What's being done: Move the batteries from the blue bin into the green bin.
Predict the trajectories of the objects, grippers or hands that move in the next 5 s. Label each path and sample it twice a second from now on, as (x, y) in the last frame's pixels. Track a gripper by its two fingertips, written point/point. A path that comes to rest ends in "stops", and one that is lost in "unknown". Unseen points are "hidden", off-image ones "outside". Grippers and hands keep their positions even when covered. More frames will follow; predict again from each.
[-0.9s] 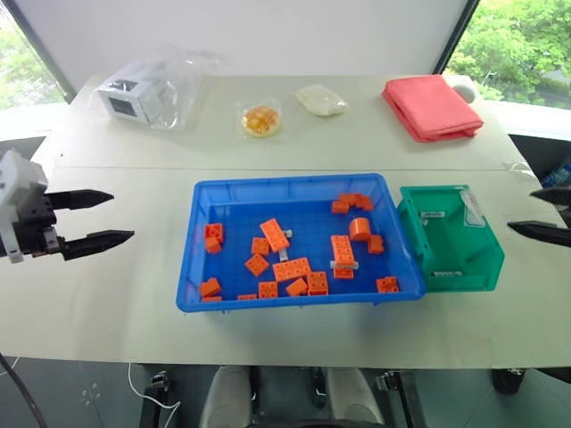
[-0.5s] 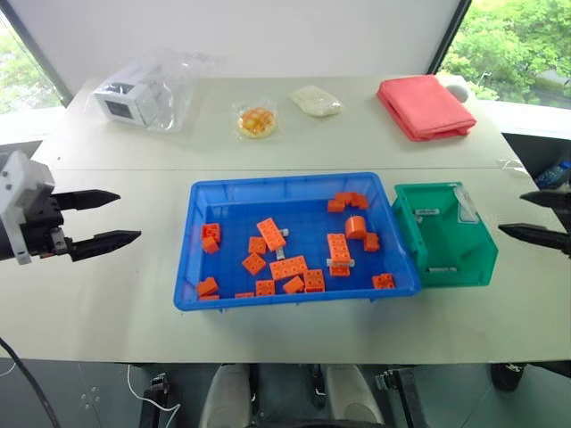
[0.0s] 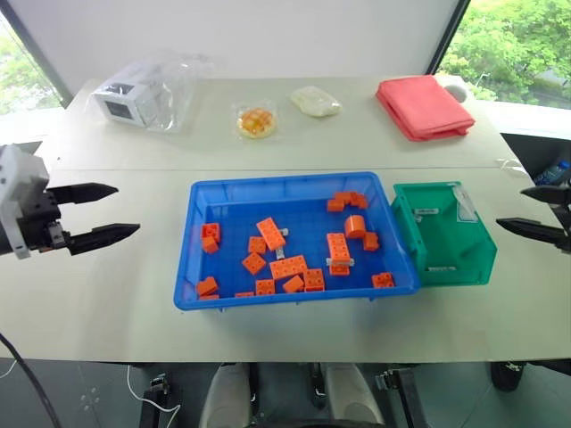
grey battery: (281, 258) (279, 258) (285, 255) hidden (276, 235) (276, 235) (276, 235) (362, 240) (452, 254) hidden (453, 256)
grey battery: (277, 233) (275, 233) (281, 231) hidden (273, 218) stops
long orange brick: (271, 234) (269, 234) (274, 230) (268, 227) (262, 221) stops
left gripper: (119, 190)/(141, 226) (188, 226)/(193, 273) (196, 214)/(202, 258) (202, 208)/(210, 251) (205, 204)/(215, 247) (206, 205)/(216, 248) (209, 198)/(218, 241) (227, 194)/(233, 237) (244, 193)/(247, 235) (229, 193)/(236, 235) (224, 195)/(233, 237)
right gripper: (520, 191)/(496, 220) (353, 163)/(341, 198) (281, 219)/(268, 246) (278, 237)/(276, 259) (279, 228)/(276, 245) (281, 226)/(276, 240) (283, 231)/(278, 242) (378, 223)/(367, 235) (471, 193)/(441, 212) (330, 200)/(311, 226) (279, 212)/(271, 232)

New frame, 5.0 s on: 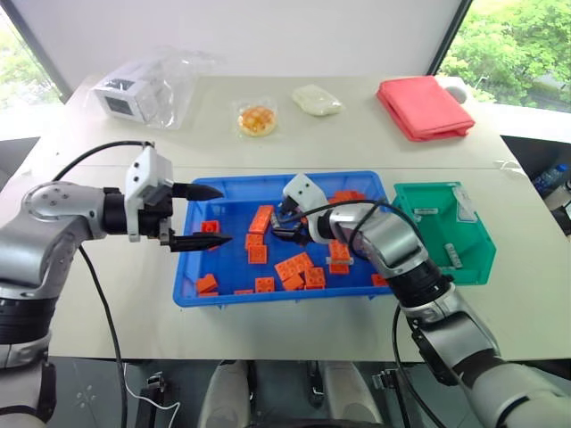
grey battery: (274, 220) (277, 218) (422, 203) (416, 218) hidden (418, 218) hidden hidden hidden (418, 218) (422, 221)
grey battery: (340, 260) (340, 260) (338, 260) (338, 260) (343, 261) hidden (347, 257) (351, 258) (351, 258) (348, 257) (378, 208)
long orange brick: (338, 246) (338, 246) (337, 246) (337, 246) (341, 247) (339, 246) (317, 230) (273, 230) (247, 236) stops
left gripper: (224, 195)/(233, 237) (224, 187)/(233, 231) (243, 189)/(249, 232) (253, 188)/(257, 230) (257, 197)/(261, 238) (256, 195)/(260, 236) (254, 193)/(260, 234) (252, 189)/(258, 230) stops
right gripper: (279, 212)/(271, 232) (279, 214)/(274, 221) (424, 200)/(415, 207) (453, 183)/(422, 203) (351, 226)/(327, 252) (342, 228)/(323, 255) (326, 221)/(311, 242) (302, 217)/(290, 241) (324, 229)/(313, 251) (343, 247)/(336, 259) (379, 204)/(374, 213)

